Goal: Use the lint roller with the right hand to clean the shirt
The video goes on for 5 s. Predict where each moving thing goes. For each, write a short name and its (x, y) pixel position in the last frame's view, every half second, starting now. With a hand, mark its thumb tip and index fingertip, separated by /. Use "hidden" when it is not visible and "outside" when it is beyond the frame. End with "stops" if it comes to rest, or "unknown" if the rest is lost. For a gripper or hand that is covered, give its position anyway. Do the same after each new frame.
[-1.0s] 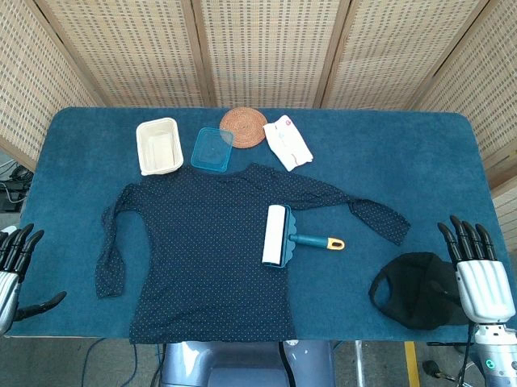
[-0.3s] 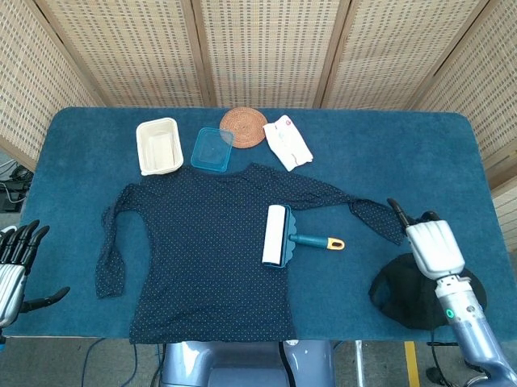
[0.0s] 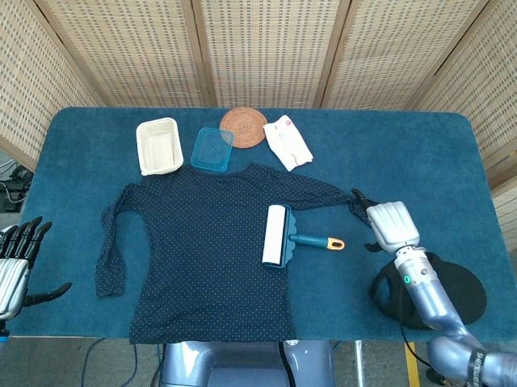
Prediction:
teal and white lint roller: (289, 238) (289, 238) (289, 238) (289, 238) (288, 237) (277, 228) (286, 225) (284, 228) (266, 245) (249, 264) (267, 252)
right robot hand: (365, 246)/(354, 189) (321, 254)/(315, 219) (313, 252)/(307, 223) (314, 251)/(310, 227) (315, 246)/(311, 225) (304, 233)/(295, 212) (309, 215)/(301, 199) (308, 212)/(299, 199) (292, 233)/(281, 218) (274, 247)/(264, 233) (293, 235)/(283, 221)

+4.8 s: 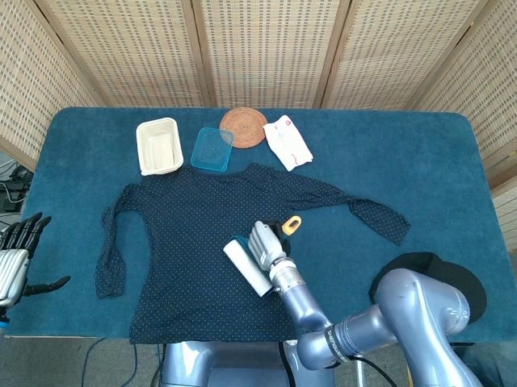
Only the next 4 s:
teal and white lint roller: (258, 258) (282, 242) (262, 256) (239, 275) (233, 281) (249, 267) (283, 241) (298, 233) (298, 234)
right robot hand: (284, 242)/(273, 227) (308, 225)/(299, 213) (289, 239)/(279, 224) (265, 256)/(254, 242) (259, 262)/(247, 248) (276, 250)/(265, 236) (311, 228)/(301, 214) (315, 228)/(300, 196) (350, 233)/(331, 186)

